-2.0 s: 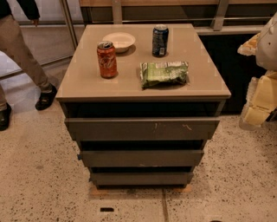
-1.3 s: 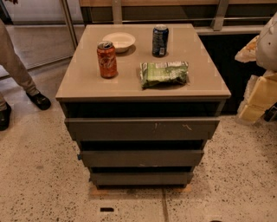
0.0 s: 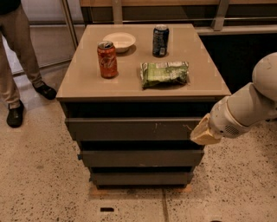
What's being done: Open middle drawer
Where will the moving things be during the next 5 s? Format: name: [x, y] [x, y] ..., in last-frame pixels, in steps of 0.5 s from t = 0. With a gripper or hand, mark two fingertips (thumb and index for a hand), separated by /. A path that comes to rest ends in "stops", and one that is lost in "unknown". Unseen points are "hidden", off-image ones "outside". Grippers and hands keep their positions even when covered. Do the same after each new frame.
metal-framed glass door: [31, 32] [31, 37] [30, 40] stops
robot gripper: [191, 136]/[193, 139] [189, 140]/[191, 144] [179, 157]/[180, 161] [170, 170]/[171, 173] [170, 171]/[171, 174] [170, 173]/[171, 176] [170, 173]/[171, 176] [171, 166]/[171, 179] [174, 150]/[172, 191] [175, 147]/[172, 192] [171, 147]/[169, 190]
human hand: outside outside outside [48, 3]/[53, 4] [48, 2]/[52, 2] [45, 10]/[50, 12] [40, 36]/[48, 39] outside outside outside outside

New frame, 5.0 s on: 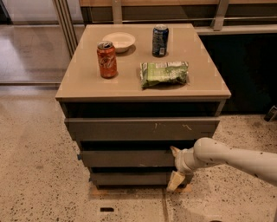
gray drawer: [141, 155] [141, 155] [141, 155] [141, 155] [141, 155] [141, 158] [141, 163] [142, 166] stops
robot gripper: [171, 147]/[169, 190] [167, 145]/[166, 187] [163, 143]/[164, 184] [164, 145]/[166, 186] [165, 147]/[168, 189] [167, 153]/[171, 196] [168, 161]/[176, 204] [170, 175]/[183, 217] [171, 186]/[190, 220] [171, 183]/[188, 220] [171, 174]/[182, 220]

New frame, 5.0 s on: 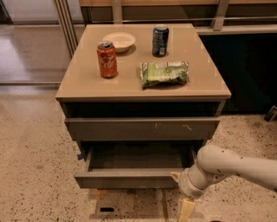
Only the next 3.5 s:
robot gripper: [171, 174]/[182, 220] [168, 164]/[177, 212] [167, 157]/[173, 202] [166, 157]/[172, 199] [167, 160]/[173, 201] [167, 163]/[174, 204] [168, 165]/[176, 208] [171, 171]/[180, 215]

